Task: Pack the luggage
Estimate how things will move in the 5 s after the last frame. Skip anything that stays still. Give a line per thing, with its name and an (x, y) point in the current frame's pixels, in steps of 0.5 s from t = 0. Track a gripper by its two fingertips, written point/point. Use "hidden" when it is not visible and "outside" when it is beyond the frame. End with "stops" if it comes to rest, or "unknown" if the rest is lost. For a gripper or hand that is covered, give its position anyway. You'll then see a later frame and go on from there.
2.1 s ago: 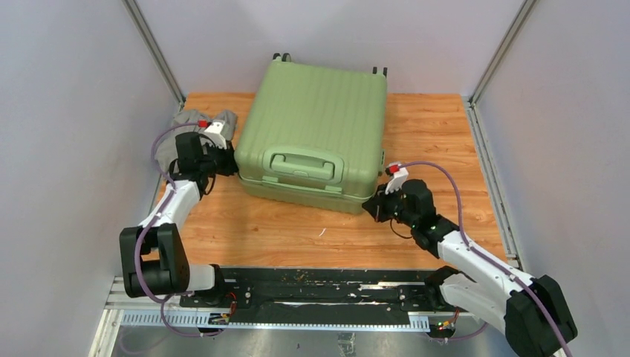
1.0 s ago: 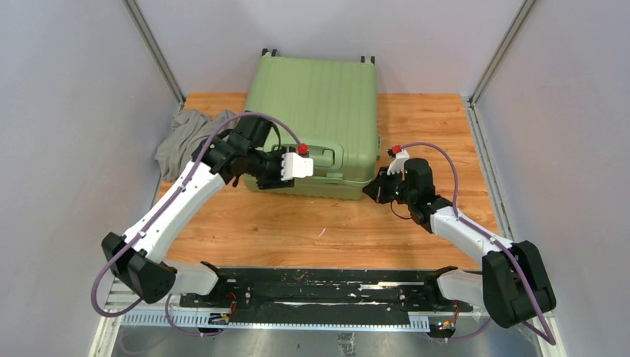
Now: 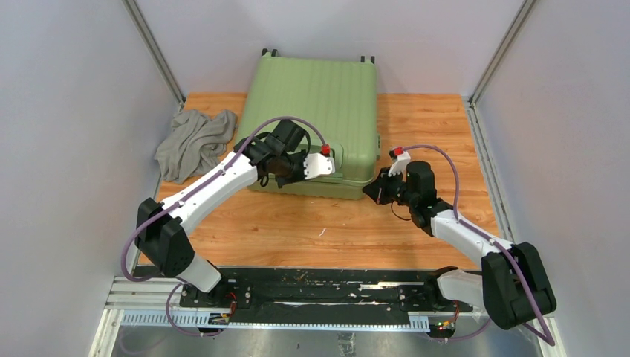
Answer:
green hard-shell suitcase: (312, 126) (311, 126) (312, 127) (314, 130) (318, 133) (321, 134) (321, 134) (321, 134) (322, 134) (319, 138) (313, 143)
robot's left gripper: (294, 176)/(294, 180) (294, 176)/(294, 177) (294, 175)/(294, 176) (288, 182)/(288, 182) (313, 188)/(314, 188) (270, 128)/(289, 150) (206, 150)/(230, 158) (226, 148)/(247, 153) (234, 151)/(254, 158) (251, 164)/(267, 176) (258, 184)/(273, 198)
robot's right gripper: (363, 188)/(363, 188) (363, 188)/(363, 188) (365, 188)/(365, 188) (346, 201)/(346, 201) (325, 196)/(325, 196) (340, 199)/(346, 197) (350, 199)/(368, 195) (400, 164)/(419, 172) (383, 123)/(393, 128) (376, 110)/(386, 113) (359, 100)/(380, 103)

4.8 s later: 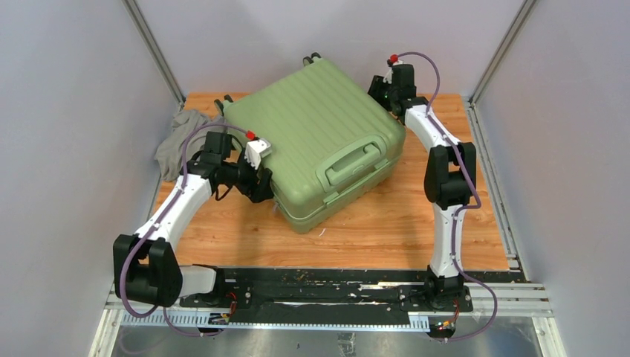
robot's left gripper: (261, 181)/(275, 195) (247, 173)/(264, 189) (247, 171)/(263, 189) (247, 175)/(262, 192) (248, 176)/(263, 190) (248, 176)/(263, 190) (249, 177)/(264, 189) (252, 180)/(264, 189) (258, 182)/(269, 190) (270, 188)/(279, 195) (285, 197)/(293, 206)
robot's right gripper: (360, 101)/(370, 103) (383, 101)/(409, 105) (401, 181)/(424, 191) (373, 189)/(382, 191) (366, 180)/(379, 180) (355, 188)/(365, 182) (350, 186)/(353, 184) (351, 186)/(352, 185) (330, 205)/(331, 204) (326, 209)/(327, 209) (343, 211)/(344, 211)

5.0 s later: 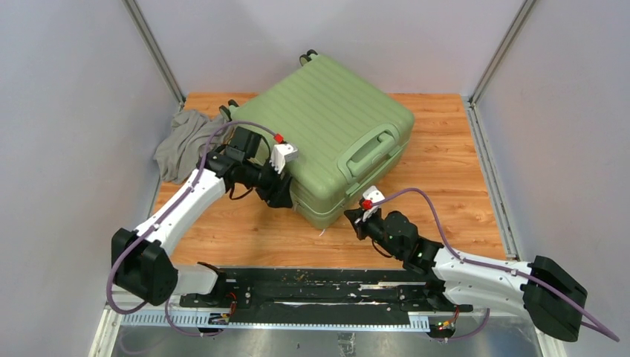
robot's left gripper: (286, 195)/(293, 205) (302, 178)/(298, 205) (325, 181)/(311, 199) (330, 179)/(318, 194) (334, 176)/(324, 191) (348, 152)/(337, 181) (386, 132)/(383, 169) (382, 149)/(389, 181) (381, 149)/(385, 159) (381, 147)/(386, 157) (348, 104)/(365, 131)
robot's right gripper: (344, 212)/(344, 211) (343, 214)/(343, 214) (341, 214)/(341, 214) (339, 213)/(339, 213) (342, 216)/(342, 216) (364, 209)/(381, 202) (382, 203)/(400, 209) (371, 201)/(387, 205) (371, 210)/(386, 214) (360, 208)/(372, 204) (350, 212)/(358, 207)

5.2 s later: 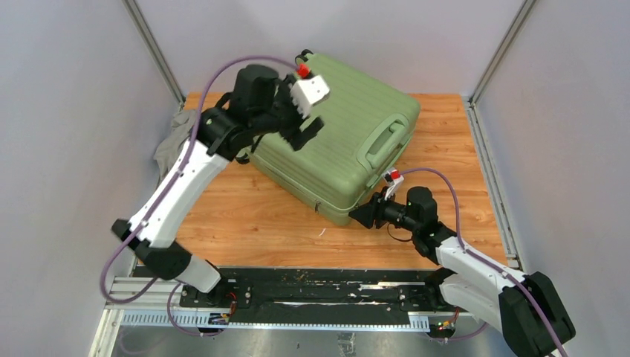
robot's left gripper: (304, 108)/(320, 134) (299, 189)/(302, 198) (309, 189)/(311, 193) (315, 186)/(317, 189) (329, 195)/(330, 197) (331, 185)/(332, 187) (326, 182)/(327, 184) (327, 183)/(329, 185) (351, 210)/(352, 213) (357, 201)/(358, 203) (361, 200)/(362, 203)
robot's right gripper: (349, 213)/(355, 209) (350, 214)/(353, 212) (355, 211)/(355, 211) (354, 212)/(354, 212) (347, 216)/(355, 212) (366, 216)/(382, 211) (365, 210)/(375, 204) (368, 206)/(368, 206) (366, 209)/(366, 209) (360, 212)/(360, 212) (349, 221)/(355, 216)

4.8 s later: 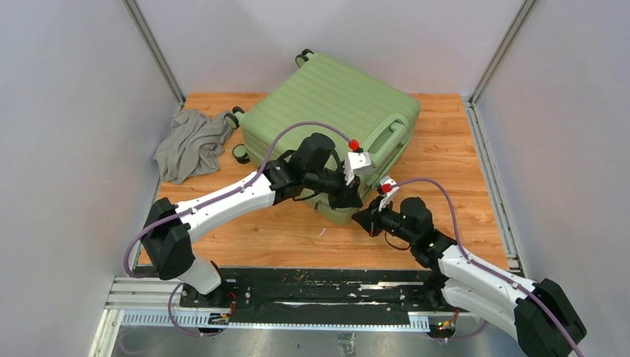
green hard-shell suitcase: (330, 136) (330, 136) (330, 136) (330, 136) (327, 135) (319, 133) (317, 133) stops
robot's left gripper: (362, 200)/(362, 203) (325, 182)/(332, 199) (297, 194)/(300, 214) (329, 203)/(323, 218) (338, 208)/(330, 218) (337, 211)/(329, 218) (339, 207)/(332, 215) (339, 194)/(332, 204) (353, 171)/(348, 188) (366, 165)/(361, 195) (389, 166)/(384, 191)
robot's right gripper: (352, 216)/(352, 216) (372, 200)/(387, 196) (375, 179)/(390, 181) (373, 206)/(388, 209) (380, 178)/(387, 187) (377, 164)/(379, 172) (374, 167)/(376, 176) (371, 158)/(370, 166) (374, 151)/(374, 158) (385, 146)/(385, 151) (393, 184)/(400, 192)

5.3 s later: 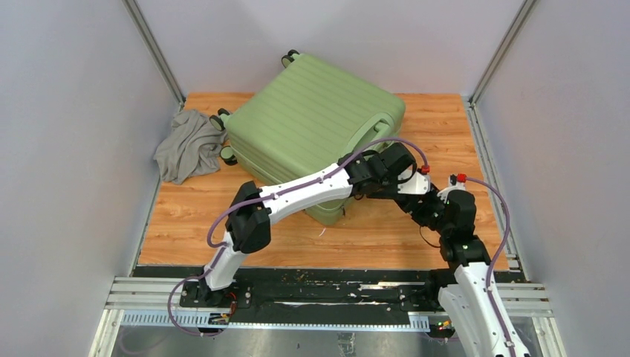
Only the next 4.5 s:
robot's left gripper: (379, 167)/(379, 187) (376, 155)/(380, 176) (375, 161)/(383, 183) (375, 163)/(378, 167) (378, 154)/(380, 157) (376, 152)/(376, 152) (318, 131)/(333, 162) (308, 159)/(313, 191) (322, 164)/(319, 196) (334, 184)/(323, 211)
robot's right gripper: (395, 196)/(404, 204) (393, 200)/(404, 208) (391, 204)/(401, 211) (382, 210)/(391, 215) (353, 227)/(365, 220) (340, 216)/(349, 208) (337, 209)/(341, 205) stops

